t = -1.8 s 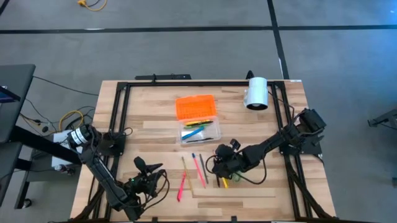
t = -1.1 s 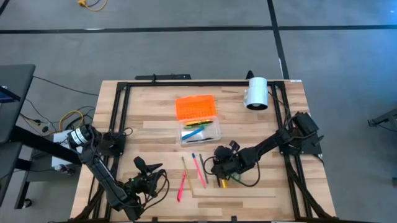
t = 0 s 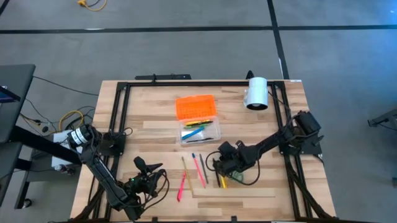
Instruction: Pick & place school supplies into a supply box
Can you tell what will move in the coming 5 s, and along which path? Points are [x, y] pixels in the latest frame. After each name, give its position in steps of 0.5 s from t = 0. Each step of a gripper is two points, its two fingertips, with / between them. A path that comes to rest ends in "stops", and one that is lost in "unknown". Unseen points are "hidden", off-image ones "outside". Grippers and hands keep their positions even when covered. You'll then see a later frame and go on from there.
orange pencil: [225, 172] hidden hidden [241, 171] [241, 171] [241, 171] [241, 171] [242, 171] hidden hidden hidden
green-handled scissors: [235, 168] [243, 169] [247, 165] stops
robot's right gripper: [224, 157]/[226, 154] [226, 159]/[227, 158] [226, 164]/[227, 164] [228, 169]/[229, 167] [228, 168]/[229, 166] [230, 170]/[231, 167] [235, 172]/[236, 170] stops

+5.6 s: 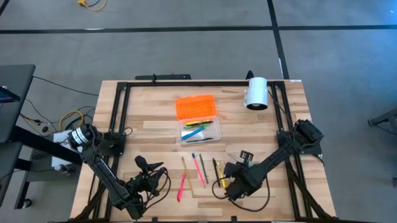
orange pencil: hidden [220, 151] hidden hidden hidden [200, 139] stops
robot's left gripper: [164, 163]/[166, 168] [164, 163]/[166, 168] [163, 162]/[165, 167] [163, 162]/[165, 167] [163, 162]/[165, 167] [163, 162]/[165, 167] [164, 164]/[166, 168] [178, 178]/[179, 184] [184, 176]/[186, 181] [184, 178]/[185, 183] [175, 177]/[176, 182]
robot's right gripper: [236, 167]/[236, 167] [219, 148]/[219, 148] [204, 131]/[204, 131] [198, 127]/[198, 127] [197, 128]/[197, 127] [197, 128]/[198, 125] [197, 139]/[198, 135] [213, 149]/[215, 146] [227, 150]/[230, 147] stops

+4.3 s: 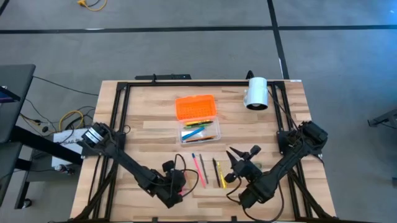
pink pen: [181, 186] [181, 186] [181, 186] [181, 186] [181, 186] [181, 186] [181, 186] [181, 185] [181, 180] [189, 159] [197, 141]
robot's left gripper: [184, 178]/[185, 183] [179, 179]/[180, 184] [172, 178]/[173, 184] [167, 180]/[168, 185] [169, 182]/[169, 182] [170, 180]/[170, 181] [170, 179]/[170, 181] [171, 180]/[171, 181] [173, 174]/[173, 175] [185, 152]/[185, 154] [197, 132]/[197, 133]

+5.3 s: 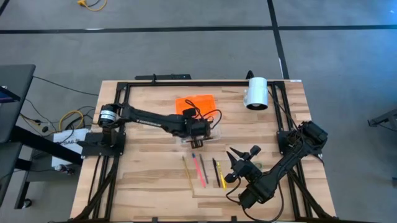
robot's left gripper: [199, 126]/[200, 127] [199, 123]/[200, 127] [193, 144]/[193, 149] [176, 168]/[176, 173] [164, 170]/[166, 175] stops
robot's right gripper: [227, 151]/[230, 148] [227, 151]/[230, 148] [228, 150]/[231, 147] [221, 153]/[224, 150] [218, 170]/[220, 167] [219, 176]/[221, 173] [221, 175]/[224, 172] [222, 176]/[224, 173] [225, 177]/[226, 173] [225, 175]/[226, 174] [224, 173]/[224, 172]

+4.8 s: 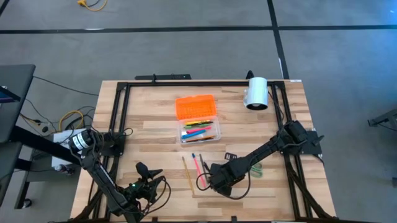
robot's right gripper: [225, 174]/[225, 173] [224, 173]/[224, 171] [223, 174]/[224, 171] [222, 173]/[223, 171] [222, 173]/[223, 171] [222, 173]/[223, 171] [222, 172]/[223, 171] [224, 172]/[224, 172] [224, 172]/[224, 171] [225, 165]/[226, 165] [216, 150]/[217, 149]

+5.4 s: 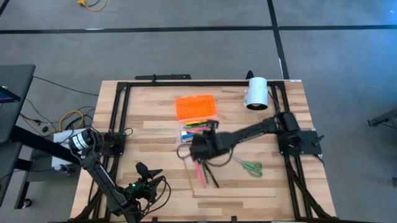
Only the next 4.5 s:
robot's left gripper: [163, 170]/[164, 175] [163, 170]/[164, 175] [163, 170]/[164, 175] [163, 170]/[164, 175] [164, 170]/[166, 175] [171, 165]/[173, 170] [188, 177]/[186, 182] [189, 171]/[186, 176] stops
robot's right gripper: [204, 134]/[204, 133] [201, 123]/[202, 122] [199, 126]/[199, 124] [197, 127]/[199, 123] [194, 144]/[195, 140] [202, 166]/[202, 162] [220, 178]/[222, 174] [224, 181]/[226, 177] stops

